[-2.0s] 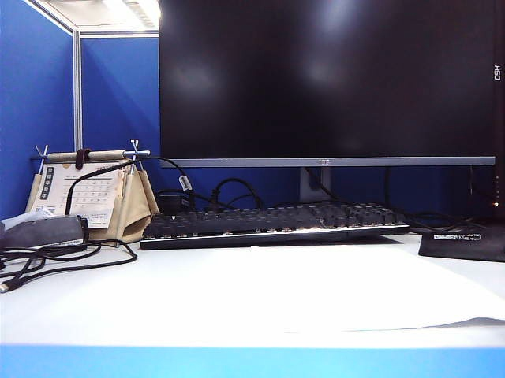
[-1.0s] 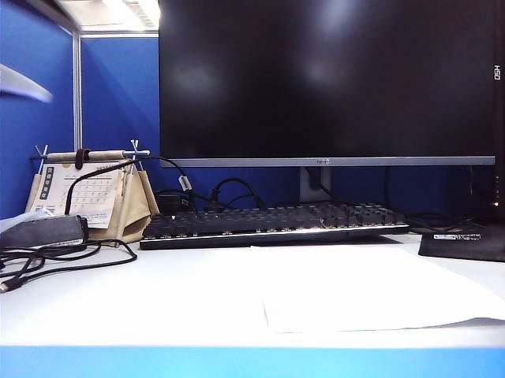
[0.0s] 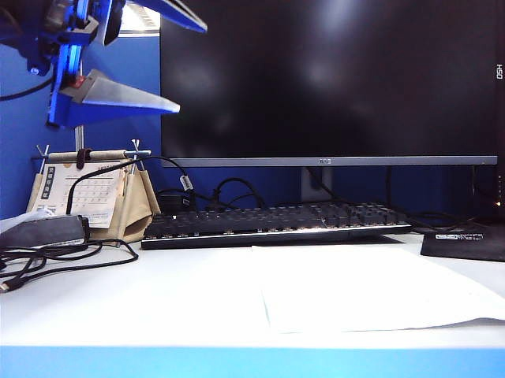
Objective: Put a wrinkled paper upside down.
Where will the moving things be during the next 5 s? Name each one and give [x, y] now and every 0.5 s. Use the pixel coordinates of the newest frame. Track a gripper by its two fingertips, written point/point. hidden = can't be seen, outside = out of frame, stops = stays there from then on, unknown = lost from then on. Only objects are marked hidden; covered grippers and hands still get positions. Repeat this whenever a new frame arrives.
white paper sheet: [357, 283] [357, 283] [357, 283] [357, 283] [357, 283] [356, 283] [350, 283] [372, 265] [407, 238] [465, 86] [432, 85]
robot's left gripper: [180, 108]/[203, 34] [185, 103]/[201, 15] [188, 90]/outside [186, 93]/outside [185, 97]/outside [185, 97]/outside [184, 97]/outside [184, 97]/outside [184, 96]/outside [185, 94]/outside [186, 89]/outside
robot's right gripper: outside [489, 30]/outside [474, 132]/outside [467, 228]/outside [450, 238]/[492, 270] [424, 247]/[464, 277] [420, 257]/[441, 277] [425, 262]/[425, 263] [458, 166]/[458, 166] outside outside

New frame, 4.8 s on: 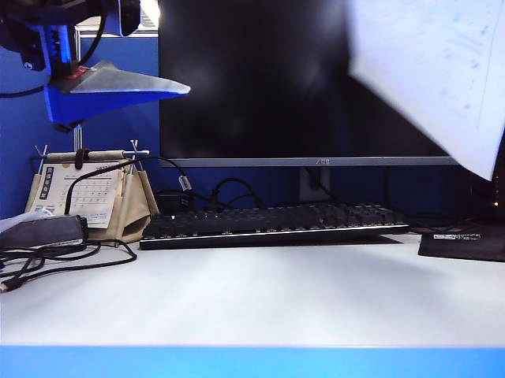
white paper sheet: [450, 51] [394, 156] [358, 224] [332, 272] [343, 293] [354, 280] stops
robot's left gripper: [186, 90]/outside [187, 86]/outside [186, 78]/outside [186, 79]/outside [186, 78]/outside [185, 79]/outside [177, 85]/outside outside outside outside outside/[2, 229]
robot's right gripper: outside [378, 80]/[378, 81] [355, 199]/[356, 199] [306, 248]/[307, 248] [304, 287]/[304, 287] [327, 246]/[328, 246] [288, 188]/[320, 200] outside outside outside outside

